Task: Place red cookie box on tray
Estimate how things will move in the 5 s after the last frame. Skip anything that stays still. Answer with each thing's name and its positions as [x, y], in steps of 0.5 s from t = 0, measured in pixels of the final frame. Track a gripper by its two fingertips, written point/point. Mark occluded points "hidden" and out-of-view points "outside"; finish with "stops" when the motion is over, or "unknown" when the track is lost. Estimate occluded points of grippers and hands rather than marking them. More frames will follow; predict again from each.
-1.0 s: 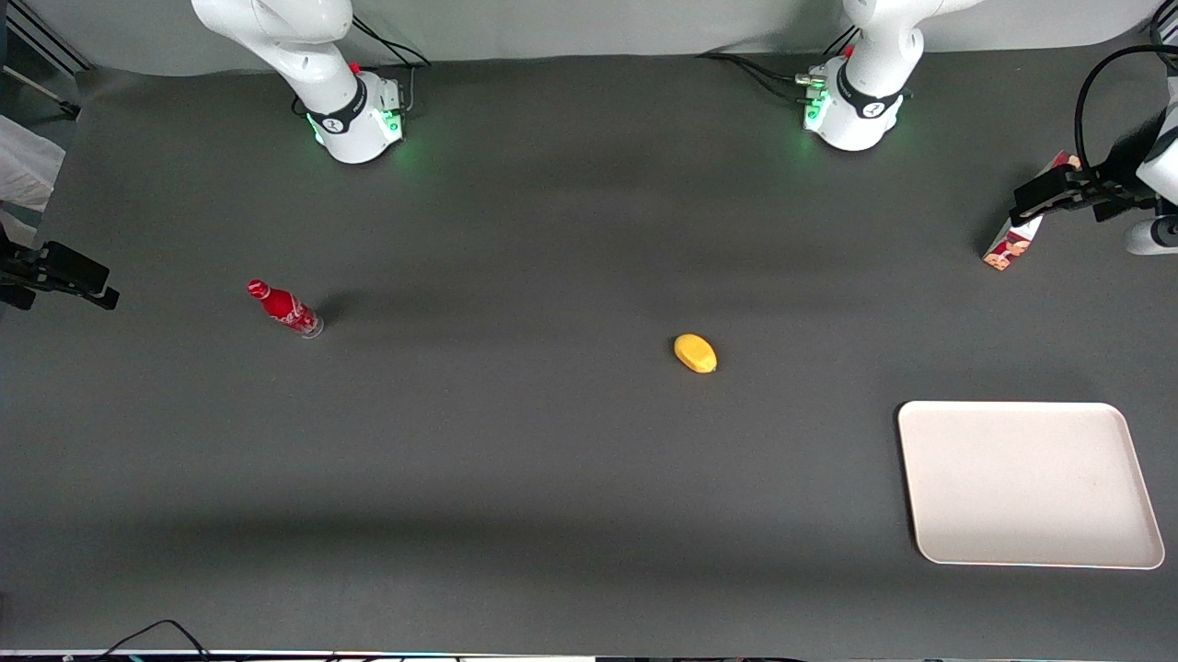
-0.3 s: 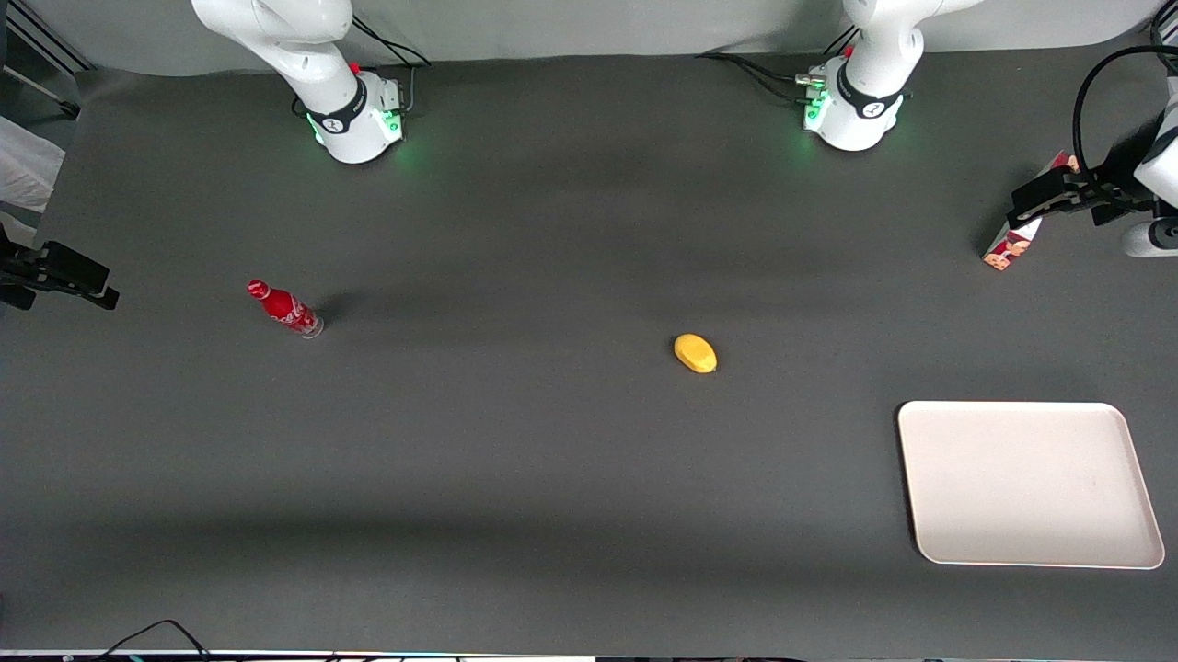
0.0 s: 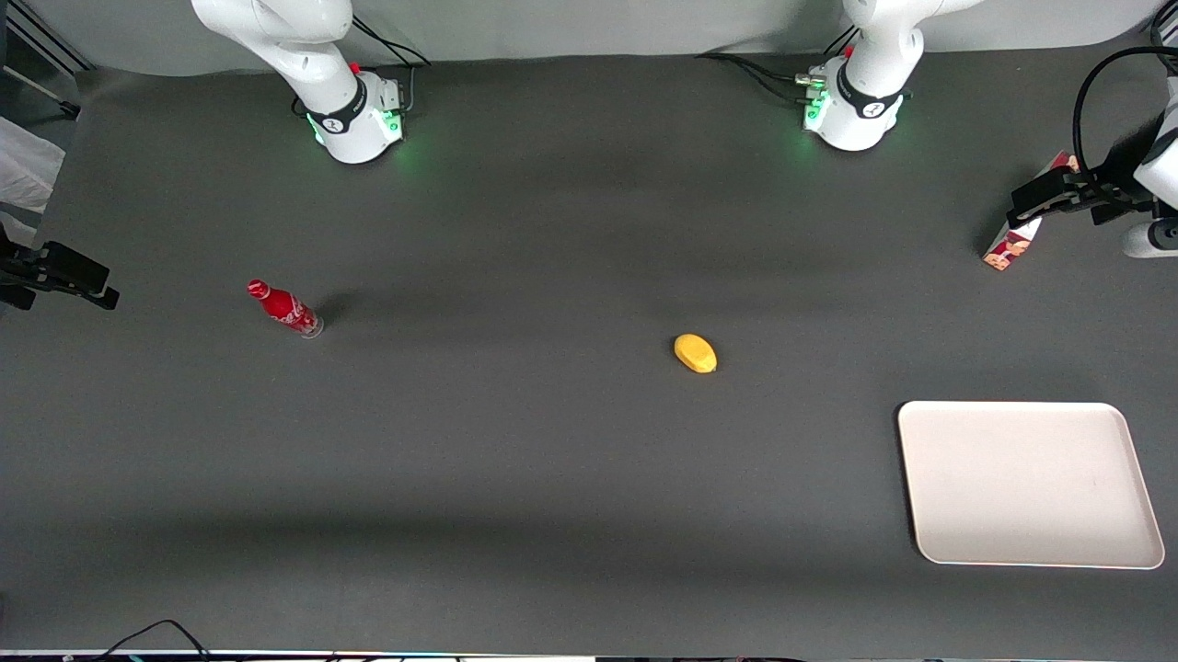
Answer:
red cookie box: [1031, 211] [1031, 211] [1031, 211] [1031, 211] [1031, 211] [1031, 211] [1031, 211] [1029, 215] [1076, 211] hidden hidden
right gripper: [1014, 193]/[1009, 222] [1012, 194]/[1008, 224] [1065, 172]/[1060, 199] [1084, 166]/[1094, 176] [1094, 163]/[1119, 162] [1036, 183]/[1085, 208] [1011, 193]/[1059, 219] [1017, 197]/[1049, 216] [1064, 196]/[1094, 207] outside outside

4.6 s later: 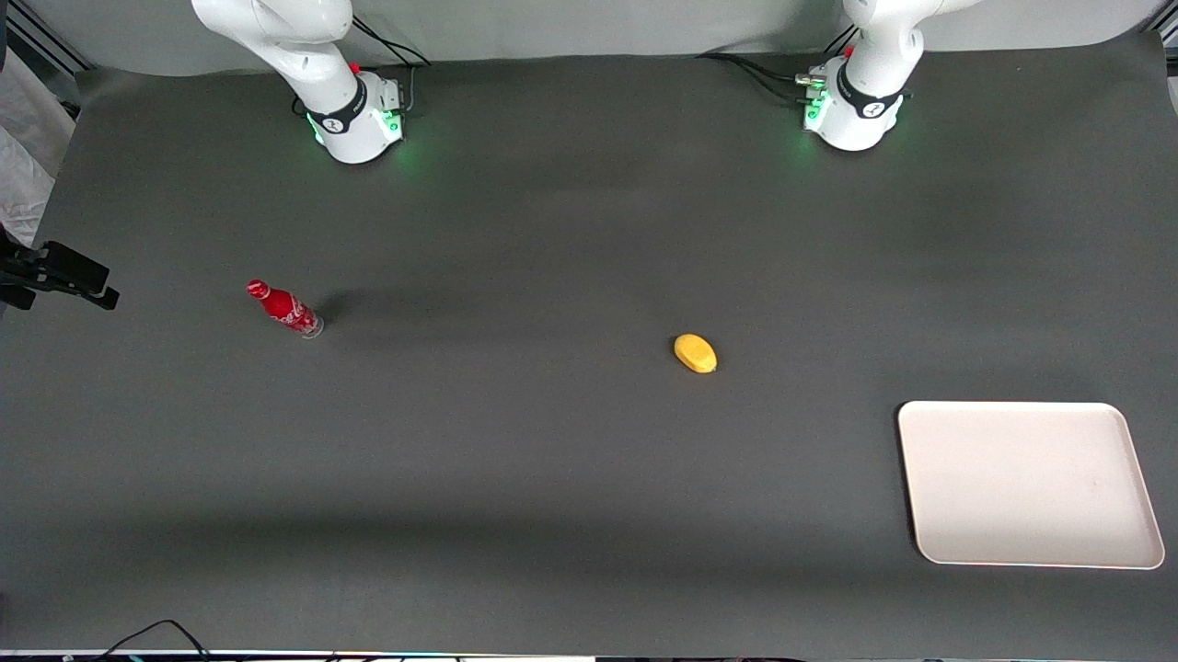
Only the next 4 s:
right gripper: outside outside outside [1114, 473]/[1150, 473] [1104, 473]/[1154, 474] outside outside outside [972, 186]/[974, 215]

